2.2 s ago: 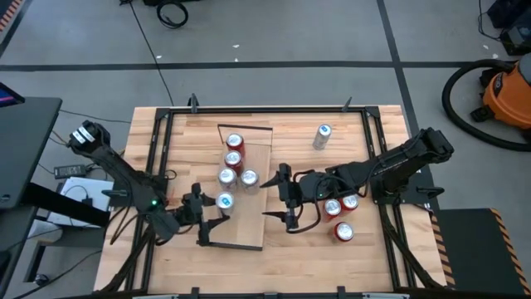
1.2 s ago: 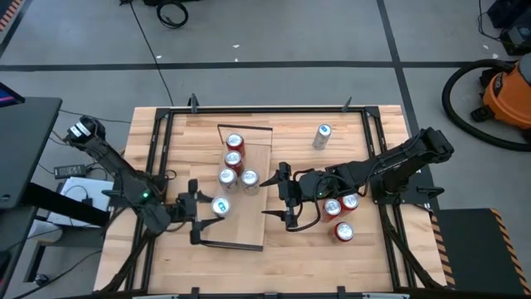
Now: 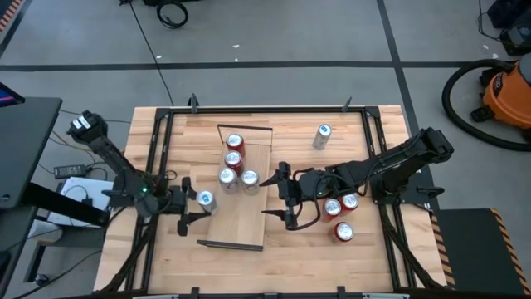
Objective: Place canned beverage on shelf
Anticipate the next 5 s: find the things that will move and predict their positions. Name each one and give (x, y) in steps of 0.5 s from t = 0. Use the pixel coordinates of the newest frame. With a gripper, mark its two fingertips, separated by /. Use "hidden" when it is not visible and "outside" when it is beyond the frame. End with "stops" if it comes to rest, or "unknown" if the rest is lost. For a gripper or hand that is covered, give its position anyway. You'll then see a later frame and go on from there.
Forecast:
slim silver can with blue tab: (207, 202) (217, 196) (222, 198) stops
robot's left gripper: (211, 199)/(210, 213) (220, 194)/(219, 207) (226, 195)/(225, 209) (227, 194)/(227, 208) (226, 193)/(227, 207) (226, 192)/(226, 209) (225, 195)/(224, 212) (223, 191)/(223, 208) (222, 193)/(222, 210) (220, 196)/(220, 212) (210, 191)/(213, 203)
robot's right gripper: (261, 212)/(259, 186) (260, 211)/(259, 185) (261, 213)/(259, 188) (261, 213)/(259, 188) (261, 213)/(259, 188) (261, 213)/(259, 188) (262, 213)/(259, 188) (262, 213)/(259, 188) (265, 211)/(262, 186) (270, 203)/(270, 178) (270, 203)/(270, 179)

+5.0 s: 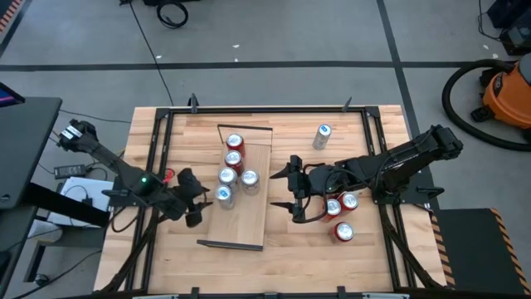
robot's left gripper: (210, 191)/(213, 203) (213, 189)/(216, 200) (223, 185)/(228, 202) (205, 181)/(211, 197) (204, 182)/(209, 196) (209, 182)/(214, 195) (209, 181)/(214, 195) (210, 180)/(215, 194) stops
robot's right gripper: (270, 203)/(270, 179) (273, 204)/(272, 179) (274, 201)/(273, 177) (258, 208)/(257, 184) (241, 199)/(240, 176) (236, 194)/(236, 171) (236, 197)/(235, 175) (233, 193)/(233, 171) (232, 197)/(231, 175) stops

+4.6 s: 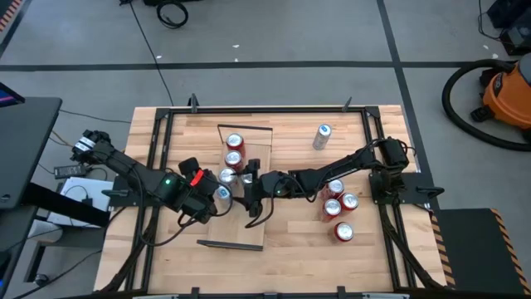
robot's left gripper: (210, 176)/(215, 189) (210, 176)/(216, 190) (209, 176)/(215, 190) (210, 177)/(216, 190) (210, 176)/(215, 189) (209, 174)/(214, 187) (207, 173)/(212, 187) (209, 174)/(214, 189) (234, 176)/(237, 193) (234, 162)/(237, 180) (233, 160)/(237, 178)
robot's right gripper: (231, 197)/(231, 174) (230, 200)/(229, 178) (232, 193)/(232, 171) (231, 197)/(230, 175) (230, 197)/(230, 174) (229, 194)/(229, 172) (231, 196)/(230, 174) (242, 186)/(243, 164) (276, 157)/(282, 134) (298, 185)/(301, 163) (318, 190)/(327, 171)

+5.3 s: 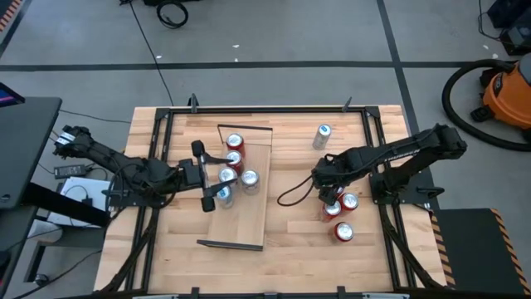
red soda can: (333, 190) (333, 190) (320, 180) (290, 170) (295, 173) (300, 175) (304, 177) (307, 179) stops
robot's right gripper: (326, 192)/(336, 174) (328, 195)/(337, 179) (317, 185)/(324, 169) (285, 175)/(285, 157) (283, 170)/(279, 153) (301, 180)/(296, 163) (311, 184)/(301, 169) (305, 189)/(301, 170) (296, 185)/(301, 164) (301, 181)/(309, 162) (303, 188)/(312, 171)

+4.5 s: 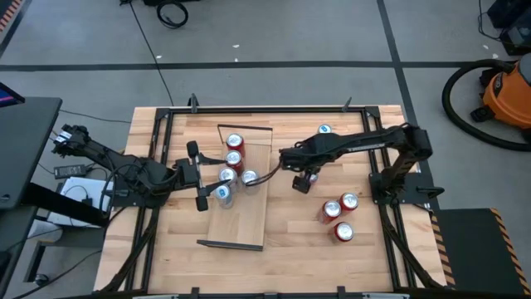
robot's right gripper: (301, 181)/(309, 162) (303, 188)/(312, 171) (312, 182)/(303, 166) (309, 180)/(303, 160) (302, 177)/(312, 160) (304, 178)/(309, 163) (304, 178)/(294, 160) (295, 173)/(305, 156) (298, 174)/(306, 160) (302, 179)/(296, 159) (297, 176)/(307, 159)

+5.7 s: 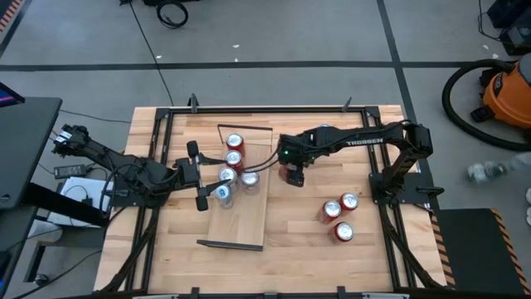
red soda can: (289, 172) (278, 172) (267, 171) (258, 171) (258, 170) (258, 169) (258, 168) stops
robot's right gripper: (289, 175)/(292, 159) (278, 167)/(281, 150) (263, 169)/(264, 152) (259, 173)/(258, 156) (258, 174)/(256, 156) (259, 174)/(257, 155) (252, 171)/(250, 152) (254, 162)/(253, 142) (268, 167)/(269, 149) (271, 167)/(272, 149) (295, 145)/(301, 128)

